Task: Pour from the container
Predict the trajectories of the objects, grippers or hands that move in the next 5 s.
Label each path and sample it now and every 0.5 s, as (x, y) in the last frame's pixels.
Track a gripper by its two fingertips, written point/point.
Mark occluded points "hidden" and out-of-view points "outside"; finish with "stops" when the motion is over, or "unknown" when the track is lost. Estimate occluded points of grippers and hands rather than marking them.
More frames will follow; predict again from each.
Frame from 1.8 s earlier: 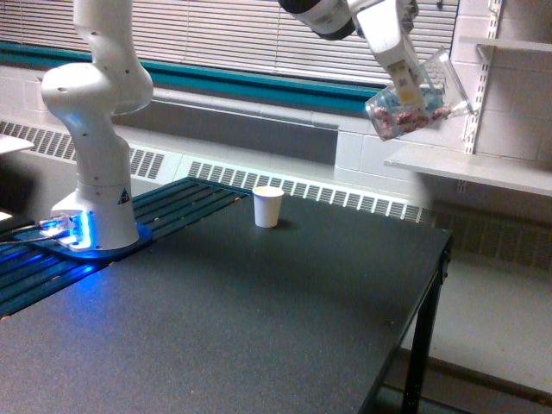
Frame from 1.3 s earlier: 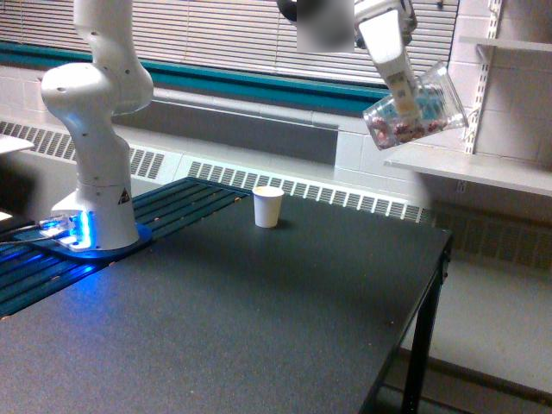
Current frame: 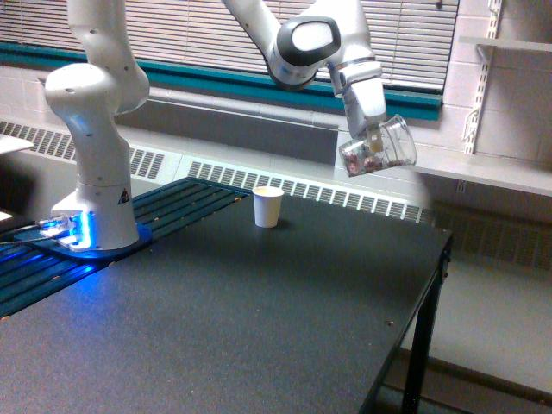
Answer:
clear plastic container: (379, 148) (380, 140) (372, 138) (351, 138) (325, 139) (302, 141) (278, 146) (257, 156) (246, 164) (245, 167) (243, 171)
red and white candies: (367, 163) (368, 154) (360, 150) (340, 149) (315, 149) (291, 151) (268, 156) (248, 166) (236, 173) (235, 176) (233, 180)
gripper: (374, 155)/(373, 156) (379, 144)/(377, 145) (371, 142)/(369, 142) (349, 142)/(347, 143) (321, 144)/(320, 144) (298, 146)/(296, 147) (279, 146)/(278, 146) (254, 162)/(253, 162) (243, 168)/(243, 167) (245, 169)/(244, 169) (242, 174)/(241, 174)

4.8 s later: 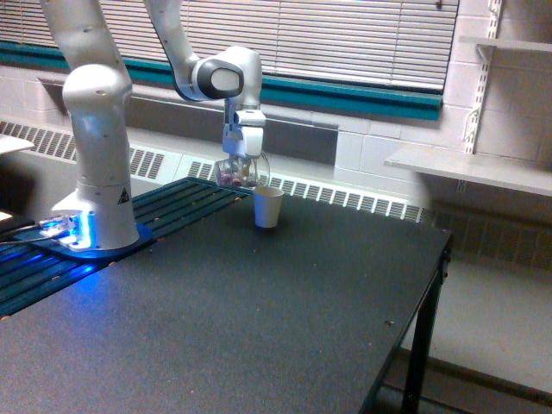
clear plastic container: (242, 171) (243, 172) (243, 173) (248, 172) (242, 175) (251, 172) (251, 171) (251, 169) (260, 164) (267, 177) (274, 191)
red and white candies: (233, 179) (233, 180) (234, 181) (236, 179) (234, 182) (247, 180) (267, 188) hidden hidden hidden hidden
gripper: (241, 173)/(241, 173) (247, 174)/(246, 173) (243, 176)/(241, 175) (246, 174)/(244, 174) (241, 177)/(240, 176) (250, 174)/(248, 174) (249, 174)/(248, 174) (250, 172)/(248, 171) (257, 168)/(255, 167) (268, 164)/(266, 164) (280, 177)/(279, 177)

